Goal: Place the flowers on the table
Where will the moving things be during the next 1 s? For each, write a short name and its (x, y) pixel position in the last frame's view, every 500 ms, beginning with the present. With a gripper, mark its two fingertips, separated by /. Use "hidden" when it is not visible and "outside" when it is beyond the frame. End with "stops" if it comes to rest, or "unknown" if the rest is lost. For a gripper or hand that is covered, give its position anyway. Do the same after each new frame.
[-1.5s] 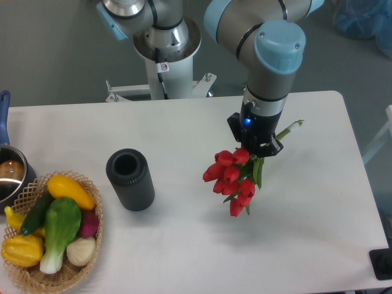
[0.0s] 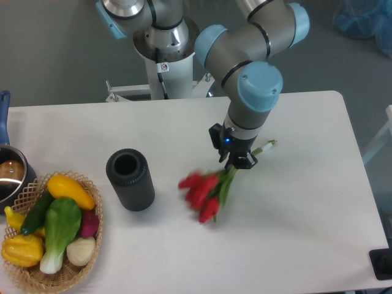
bunch of red tulips: (216, 183) (208, 179) (208, 179)
black robot gripper: (222, 161)/(230, 168) (213, 162)/(227, 175) (216, 161)/(241, 183)

